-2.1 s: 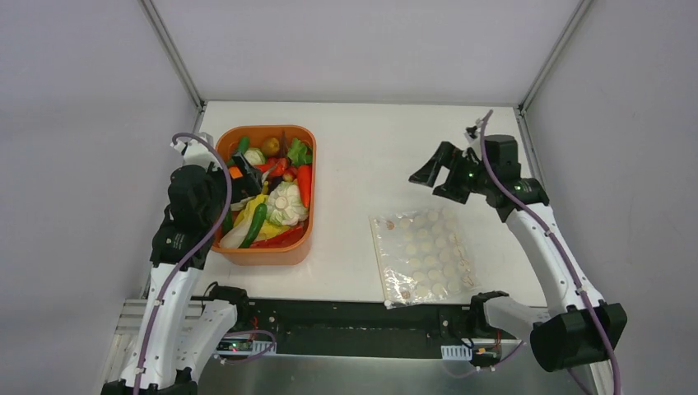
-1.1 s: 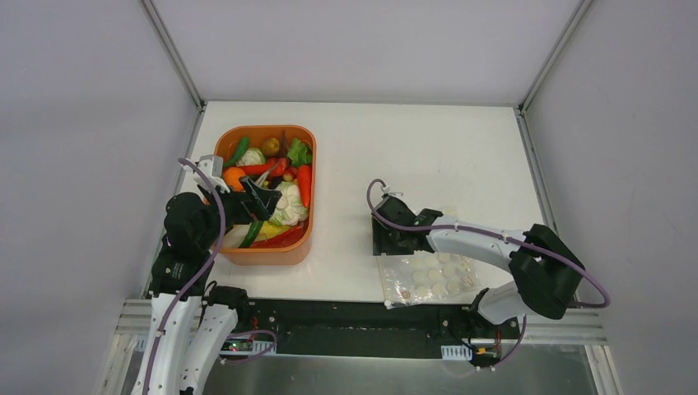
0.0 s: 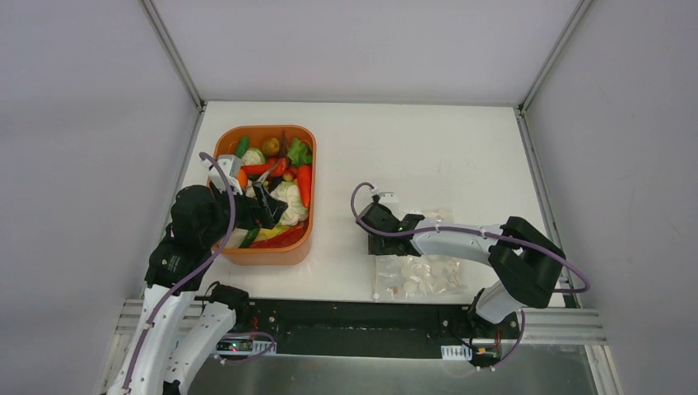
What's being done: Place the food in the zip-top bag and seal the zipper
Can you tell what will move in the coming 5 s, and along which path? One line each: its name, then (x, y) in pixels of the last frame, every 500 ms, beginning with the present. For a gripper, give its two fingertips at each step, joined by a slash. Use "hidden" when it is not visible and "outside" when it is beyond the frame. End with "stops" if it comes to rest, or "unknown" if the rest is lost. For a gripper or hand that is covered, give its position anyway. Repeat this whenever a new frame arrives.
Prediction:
clear dotted zip-top bag: (418, 253) (420, 254) (418, 251) (419, 244) (419, 238) (415, 239) (411, 236) (408, 230) (405, 227) (403, 223) (400, 218)
robot's left gripper: (261, 200)/(287, 202) (277, 203)/(303, 209) (300, 204)/(325, 215) (346, 219)/(369, 232) (373, 224)/(389, 232) (378, 231)/(386, 235) (383, 229)/(383, 229) (383, 222)/(383, 222) (381, 218)/(381, 218) (381, 218)/(381, 218) (358, 209)/(358, 209)
robot's right gripper: (372, 247)/(380, 247) (377, 248)/(382, 248) (380, 236)/(380, 236) (394, 219)/(394, 219) (395, 218)/(395, 218) (394, 219)/(394, 219) (391, 220)/(397, 222) (390, 219)/(394, 221) (389, 219)/(393, 221) (385, 218)/(385, 218) (394, 215)/(394, 215)

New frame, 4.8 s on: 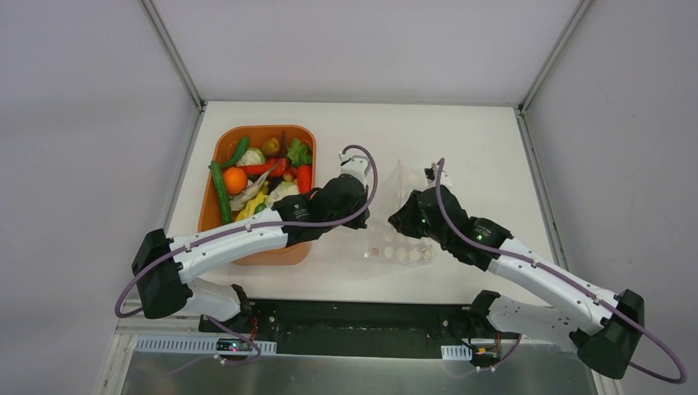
robot's left gripper: (369, 212)/(369, 212) (349, 209)/(349, 209) (356, 211)/(359, 211) (367, 209)/(380, 213) (358, 207)/(358, 207) (359, 208)/(361, 208) (354, 205)/(371, 208) (336, 196)/(360, 202) (287, 197)/(319, 199) (269, 197)/(300, 195) (257, 177)/(291, 173)
robot's right gripper: (390, 218)/(390, 218) (406, 217)/(406, 217) (400, 213)/(400, 213) (391, 219)/(391, 219) (401, 216)/(401, 216) (405, 212)/(405, 212) (396, 215)/(396, 215) (393, 213)/(393, 213) (392, 216)/(392, 216) stops

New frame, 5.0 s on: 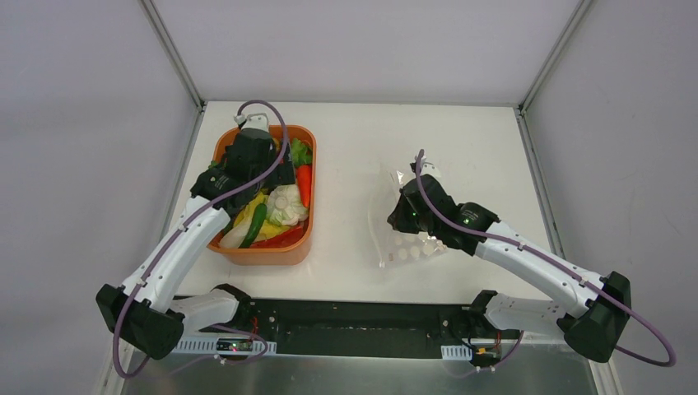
clear dotted zip-top bag: (407, 217) (407, 217) (407, 218) (408, 219) (408, 219) (407, 219) (405, 217) (401, 217) (400, 217) (397, 220) (393, 222)
gray toy fish: hidden (250, 191) (250, 191) (250, 190) (251, 183) (265, 170) (302, 166) (349, 182) (358, 191) (359, 198) (363, 195)
round orange fruit: hidden hidden (234, 180) (236, 182) (234, 184) (237, 198) (237, 199) hidden (237, 199) stops
robot's left gripper: (256, 173)/(290, 170) (248, 173)/(277, 180) (257, 173)/(271, 179) (261, 173)/(264, 173) (257, 164)/(257, 164) (260, 159)/(260, 159) (290, 157)/(290, 157) (333, 169)/(333, 169) (346, 179)/(346, 179) (347, 188)/(347, 188) (355, 181)/(355, 181)

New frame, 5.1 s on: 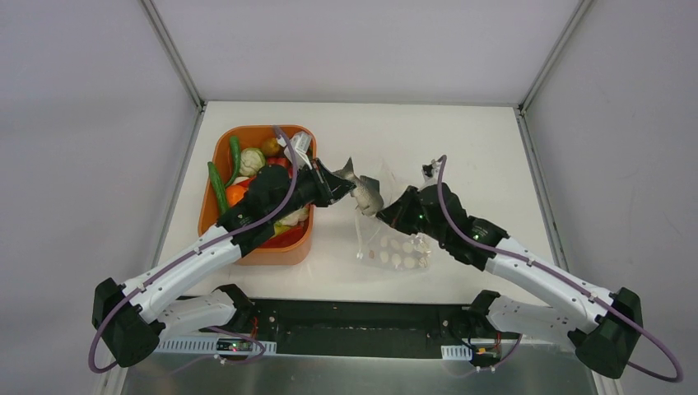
clear dotted zip-top bag: (392, 223) (389, 222) (386, 222) (379, 216) (379, 215) (385, 215) stops
gray toy fish: (364, 193) (366, 199) (366, 205) (366, 211) (374, 222) (387, 227) (390, 228) (390, 226) stops
robot's left gripper: (355, 183)/(355, 183) (359, 191)/(359, 191) (361, 195)/(361, 195) (361, 199)/(361, 199) (364, 201)/(370, 202) (359, 198)/(374, 201) (338, 188)/(358, 194) (290, 182)/(324, 185) (249, 164)/(283, 157) (252, 142)/(281, 135) (257, 145)/(282, 138)

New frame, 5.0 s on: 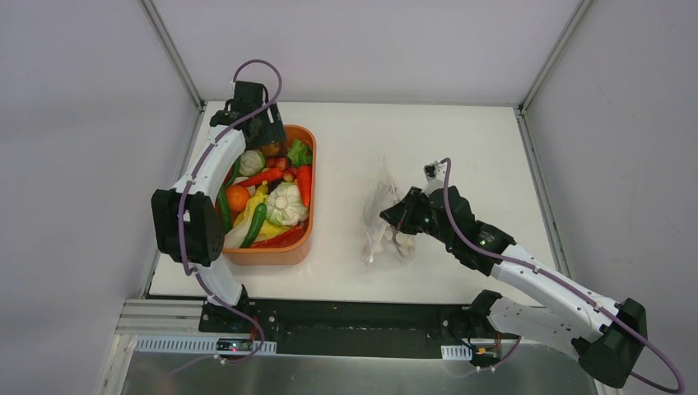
golden brown potato: (270, 146) (270, 146) (270, 147) (267, 150) (272, 164) (278, 177) (329, 189) (371, 201) (369, 200) (376, 211) (390, 237)
robot's left gripper: (257, 144)/(281, 138) (263, 145)/(279, 140) (261, 151)/(278, 145) (265, 148)/(269, 147) (268, 159)/(274, 157) (274, 179)/(279, 178) (321, 187)/(325, 189) (371, 206)/(375, 209) (361, 205)/(366, 206) (369, 206)/(373, 208) (356, 202)/(372, 210)

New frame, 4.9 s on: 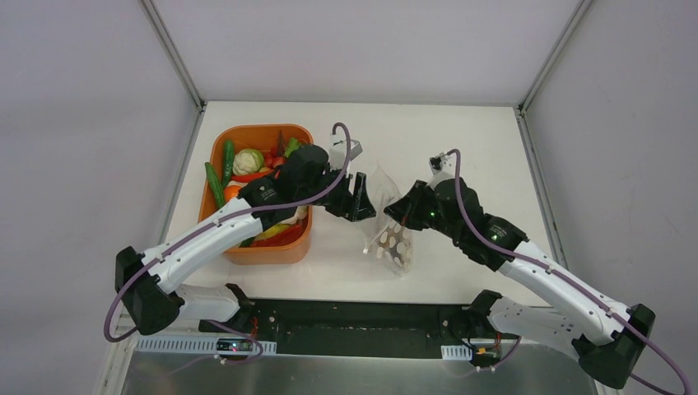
long green cucumber: (219, 195) (219, 195) (219, 195) (219, 195) (219, 195) (219, 195) (219, 195) (224, 192) (254, 174) (292, 169) (323, 180)
robot's left gripper: (360, 204)/(376, 212) (330, 201)/(351, 210) (270, 193)/(305, 196) (242, 194)/(276, 187) (192, 179)/(225, 164) (199, 172)/(222, 165) (207, 173)/(217, 170) (204, 161)/(208, 159) (216, 149)/(220, 147) (260, 141)/(262, 140) (309, 151)/(311, 150)

